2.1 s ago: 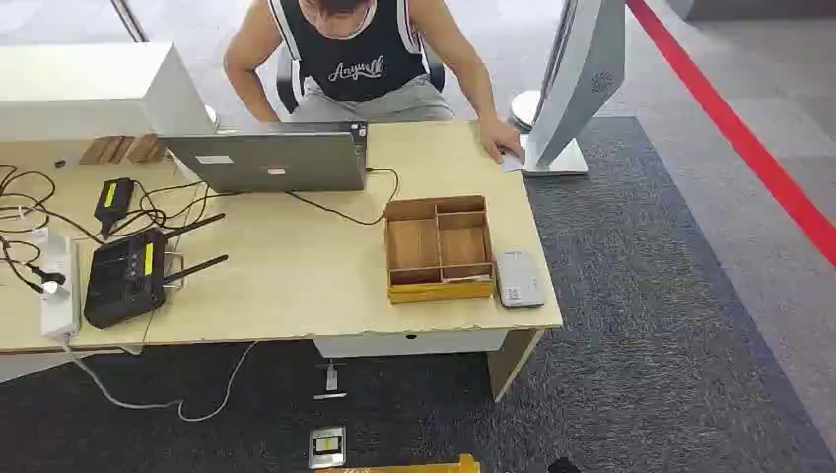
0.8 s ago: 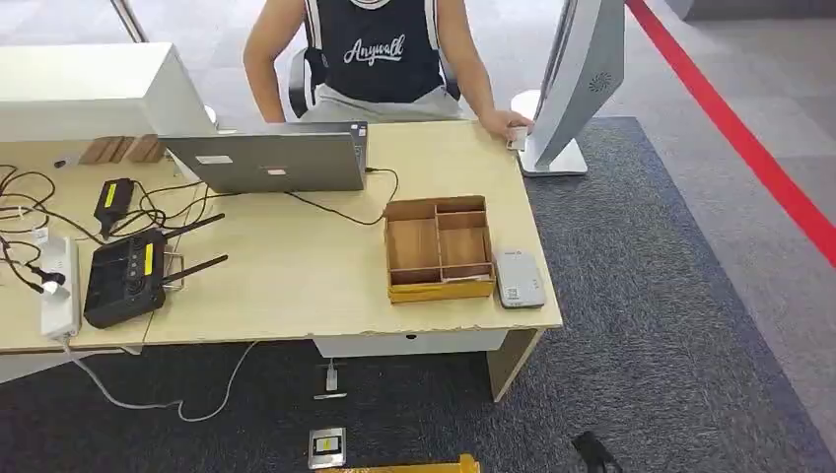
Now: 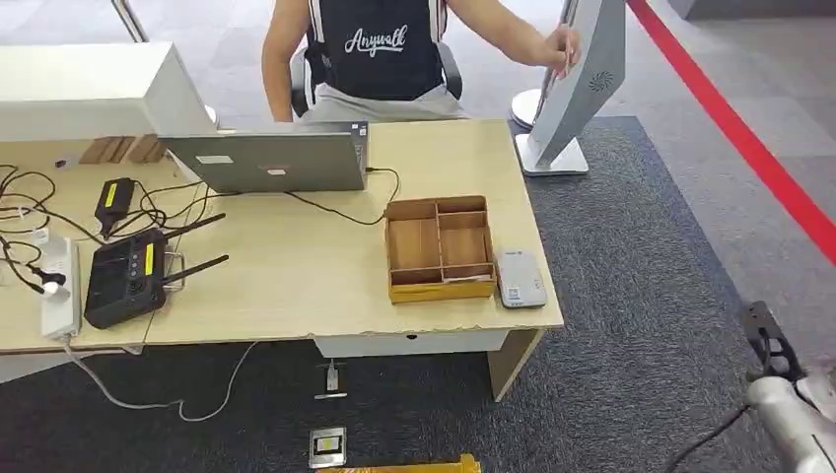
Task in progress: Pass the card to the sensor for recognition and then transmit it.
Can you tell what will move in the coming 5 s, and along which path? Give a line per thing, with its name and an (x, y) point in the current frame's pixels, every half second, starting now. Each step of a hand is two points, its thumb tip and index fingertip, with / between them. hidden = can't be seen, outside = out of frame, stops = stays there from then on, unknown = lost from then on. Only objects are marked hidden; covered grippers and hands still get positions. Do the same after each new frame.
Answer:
white ID card: (568, 55) (588, 53) (598, 70) (571, 84) (543, 112) (537, 118) (538, 121) (548, 143) (555, 192) (541, 231) (517, 257)
hand (human) on the left: (562, 60)/(572, 51) (580, 52)/(591, 44) (583, 64)/(599, 58) (551, 73)/(566, 69) (527, 99)/(539, 101) (522, 106)/(534, 110) (521, 108)/(532, 114) (491, 139)/(499, 146) (472, 161)/(480, 167) stops
right hand (robot): outside outside (788, 154)/(831, 72) (625, 121)/(666, 20) (554, 130)/(581, 34) (539, 132)/(553, 71) (540, 131)/(543, 100) (550, 150)/(554, 126) (555, 197)/(560, 175) (541, 236)/(543, 216) (519, 261)/(517, 242)

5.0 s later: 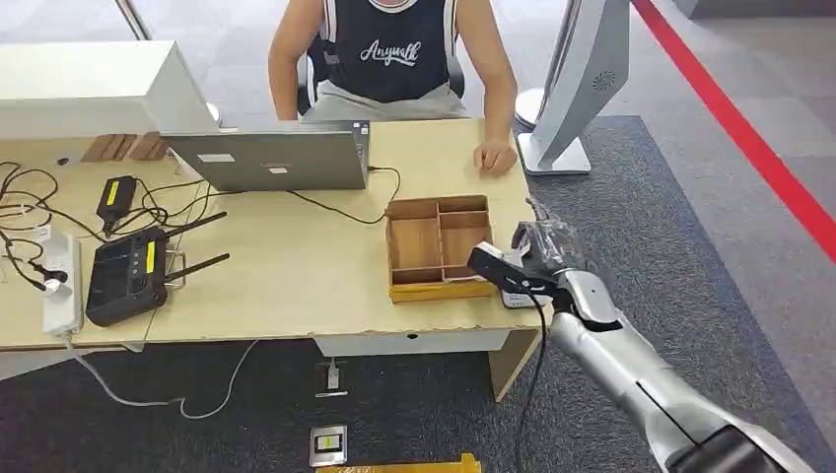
white ID card: (517, 257) (520, 261) (521, 264) (521, 267) (523, 258) (547, 211) (550, 169) (512, 142) (500, 148) (489, 149) (485, 157)
hand (human) on the left: (477, 165)/(486, 170) (477, 166)/(486, 170) (477, 166)/(486, 171) (475, 166)/(485, 171) (476, 167)/(485, 171) (478, 164)/(485, 173) (482, 149)/(488, 167) (478, 130)/(495, 141) (494, 140)/(506, 140) (484, 143)/(496, 150) (485, 148)/(494, 155)
right hand (robot): (519, 261)/(517, 242) (525, 267)/(522, 251) (529, 270)/(526, 255) (530, 274)/(527, 258) (529, 266)/(526, 250) (549, 219)/(547, 199) (551, 177)/(551, 157) (519, 149)/(518, 127) (509, 155)/(511, 128) (514, 163)/(514, 111) (515, 166)/(520, 105)

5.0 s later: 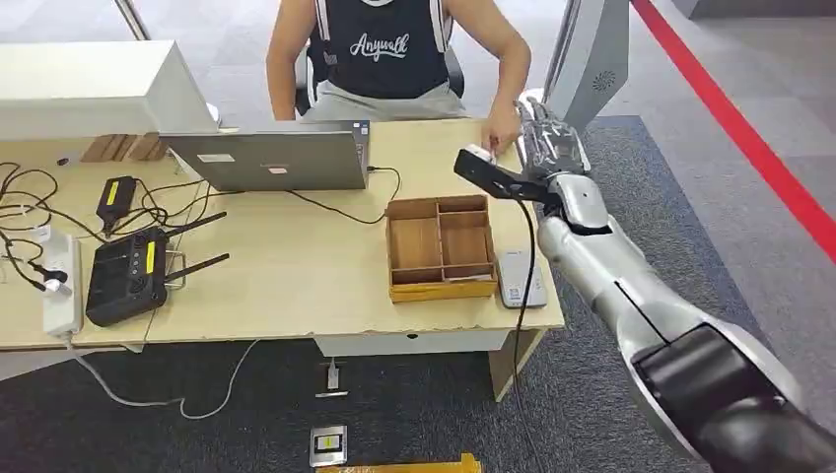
hand (human) on the left: (485, 148)/(494, 155) (497, 157)/(510, 165) (500, 163)/(513, 168) stops
right hand (robot): (515, 166)/(520, 105) (484, 209)/(476, 140) (481, 259)/(466, 179) (476, 279)/(459, 199) (470, 291)/(454, 212) (468, 295)/(457, 221) (466, 300)/(460, 229) (472, 299)/(469, 229) (482, 294)/(481, 225) (476, 297)/(475, 230) (468, 301)/(466, 233)

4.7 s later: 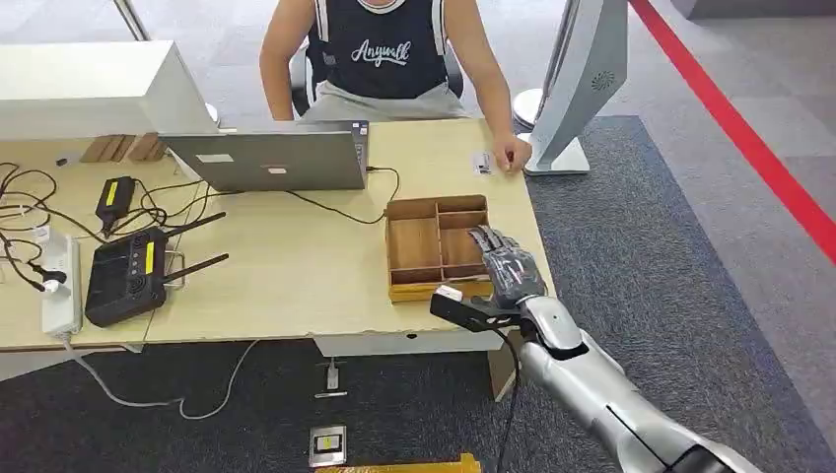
tan printed card: (466, 278) (466, 278) (466, 278) (466, 279) (466, 281) (465, 269) (466, 241) (469, 206) (468, 156) (478, 130) (499, 136)
hand (human) on the left: (502, 166)/(515, 169) (502, 166)/(515, 169) (502, 166)/(515, 169) (502, 166)/(515, 169) (502, 166)/(515, 169) (502, 166)/(515, 169) (488, 134)/(500, 137) (463, 99)/(475, 106) (439, 129)/(455, 151) (453, 130)/(474, 142) (485, 135)/(500, 135)
right hand (robot): (472, 299)/(470, 233) (465, 302)/(464, 234) (460, 302)/(457, 236) (459, 296)/(453, 261) (461, 291)/(453, 279) (463, 277)/(459, 261) (468, 248)/(467, 226) (475, 210)/(473, 187) (476, 156)/(468, 134) (486, 131)/(481, 109) (506, 141)/(507, 119)

